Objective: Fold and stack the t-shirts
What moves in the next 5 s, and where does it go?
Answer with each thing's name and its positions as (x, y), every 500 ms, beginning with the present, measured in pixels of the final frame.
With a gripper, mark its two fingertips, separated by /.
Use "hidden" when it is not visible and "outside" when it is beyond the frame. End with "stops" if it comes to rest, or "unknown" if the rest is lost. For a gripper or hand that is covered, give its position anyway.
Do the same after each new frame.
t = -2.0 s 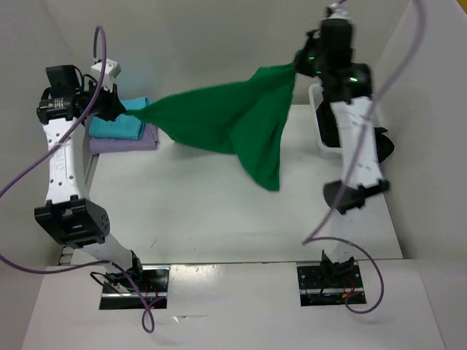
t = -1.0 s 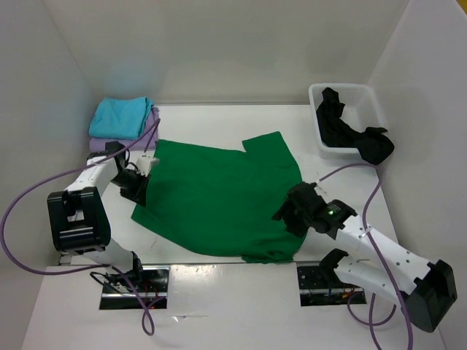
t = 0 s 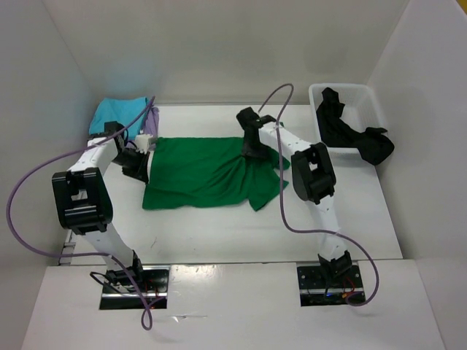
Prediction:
green t-shirt: (213, 171) (221, 163) (223, 161) (221, 162) (227, 130) (227, 147) (223, 195) (214, 149) (233, 78) (229, 148) (222, 183)
robot's left gripper: (148, 182)/(148, 182) (151, 186)/(151, 186) (151, 189)/(151, 189) (150, 188)/(150, 188) (142, 138)/(142, 138) (133, 114)/(133, 114) (135, 188)/(135, 188) (122, 103)/(122, 103) (102, 45)/(102, 45) (140, 162)/(140, 162) (132, 209)/(132, 209)
robot's right gripper: (249, 159)/(261, 161) (278, 158)/(293, 164) (274, 177)/(287, 182) (284, 187)/(284, 187) (291, 124)/(291, 124) (319, 124)/(319, 124) (298, 195)/(298, 195) (296, 102)/(296, 102) (344, 22)/(344, 22) (289, 183)/(289, 183) (289, 215)/(289, 215)

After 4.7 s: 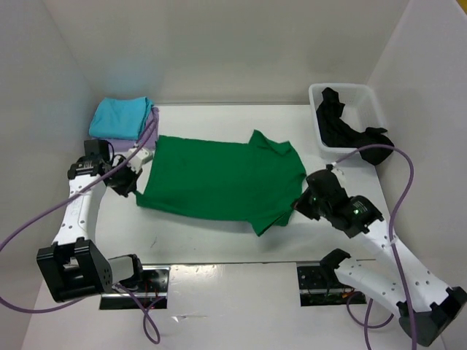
green t-shirt: (225, 181) (220, 185) (240, 163) (278, 124) (271, 150) (268, 167) (249, 179) (225, 192) (225, 192) (225, 192) (224, 184)
robot's left gripper: (136, 188)/(136, 188) (131, 205)/(131, 205) (131, 140)/(131, 140) (124, 93)/(124, 93) (205, 150)/(215, 162) (223, 152)/(235, 165) (188, 194)/(190, 198) (166, 170)/(180, 184) (178, 172)/(190, 179) (183, 174)/(190, 177) (191, 175)/(191, 175)
robot's right gripper: (293, 205)/(293, 205) (287, 216)/(287, 216) (306, 130)/(306, 130) (319, 100)/(319, 100) (291, 165)/(291, 165) (297, 181)/(297, 181) (301, 180)/(301, 180) (297, 178)/(297, 178) stops

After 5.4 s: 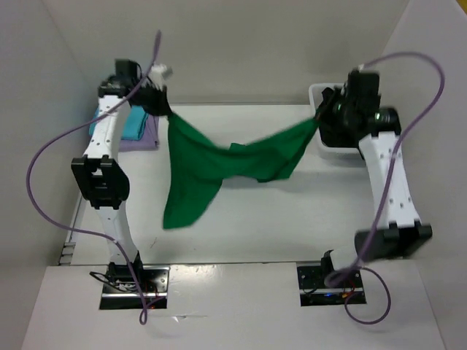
green t-shirt: (223, 163) (237, 124) (236, 159) (235, 183) (238, 180) (239, 176) (239, 175) (239, 175) (239, 175) (239, 175) (227, 182)
robot's left gripper: (173, 114)/(173, 114) (141, 57)/(141, 57) (157, 181)/(157, 181) (152, 193)/(152, 193) (152, 177)/(152, 177) (154, 170)/(154, 170) (159, 166)/(161, 166) (143, 179)/(150, 179) (154, 187)/(161, 187) (156, 189)/(156, 189) (139, 207)/(139, 207)
robot's right gripper: (315, 118)/(315, 118) (337, 56)/(337, 56) (293, 198)/(293, 198) (290, 197)/(290, 197) (296, 187)/(296, 187) (302, 184)/(302, 184) (299, 166)/(306, 170) (303, 176)/(314, 185) (299, 207)/(306, 222) (298, 229)/(299, 229) (300, 221)/(300, 221)

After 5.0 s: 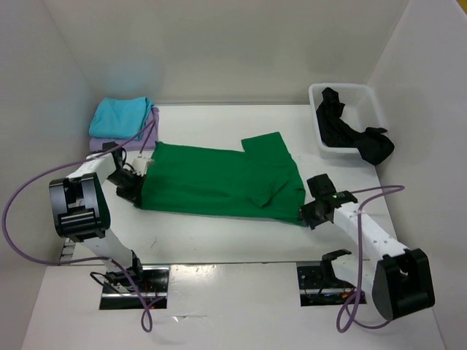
robot's left gripper: (139, 205)/(139, 205) (122, 215)/(131, 218) (129, 147)/(148, 163) (246, 187)/(247, 209) (259, 204)/(258, 220) (264, 203)/(263, 215) (260, 211)/(260, 214) (260, 205)/(260, 206) (251, 187)/(251, 188) (242, 177)/(244, 182) (218, 163)/(227, 173)
robot's right gripper: (300, 220)/(300, 220) (298, 213)/(305, 227) (301, 205)/(310, 223) (304, 201)/(312, 220) (305, 199)/(312, 218) (304, 201)/(311, 220) (304, 202)/(311, 220) (303, 201)/(311, 220) (303, 203)/(310, 221) (299, 208)/(308, 225) (292, 211)/(303, 227)

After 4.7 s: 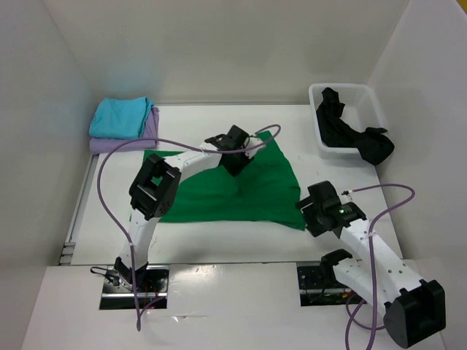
green t-shirt: (222, 184) (222, 184) (222, 184) (220, 184) (209, 195) (204, 205) (204, 208) stops
robot's left gripper: (235, 169)/(239, 174) (187, 158)/(199, 168) (118, 212)/(137, 219) (134, 216)/(134, 216) (117, 216)/(117, 216) (98, 235)/(108, 241) (88, 175)/(104, 179) (118, 160)/(134, 161) (126, 160)/(142, 162) (128, 163)/(141, 164) (136, 166)/(136, 166)
robot's right gripper: (298, 209)/(307, 226) (290, 214)/(303, 230) (292, 220)/(300, 230) (295, 222)/(295, 222) (277, 234)/(277, 234) (264, 248)/(284, 258) (255, 159)/(275, 170) (249, 146)/(268, 150) (253, 156)/(269, 158) (259, 157)/(259, 157) (259, 159)/(259, 159)

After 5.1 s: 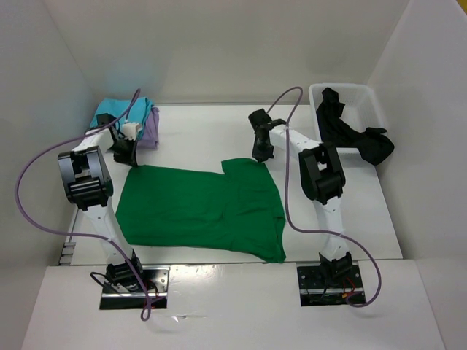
green t-shirt: (204, 209) (201, 213) (199, 218) (197, 222) (197, 223) (197, 223) (197, 223) (197, 224) (195, 226) stops
robot's left gripper: (138, 166)/(138, 166) (130, 180)/(130, 180) (120, 189)/(120, 189) (120, 190)/(120, 190) (122, 200)/(122, 200) (120, 198)/(121, 198) (120, 198)/(121, 198) (120, 198)/(121, 198) (119, 198)/(121, 199) (113, 198)/(118, 201) (89, 192)/(105, 201)
robot's right gripper: (260, 161)/(260, 161) (259, 191)/(259, 191) (267, 218)/(267, 218) (262, 231)/(262, 231) (256, 242)/(266, 246) (226, 219)/(243, 223) (225, 212)/(239, 214) (226, 214)/(229, 215) (217, 240)/(224, 239) (227, 233)/(238, 235) (278, 197)/(292, 208)

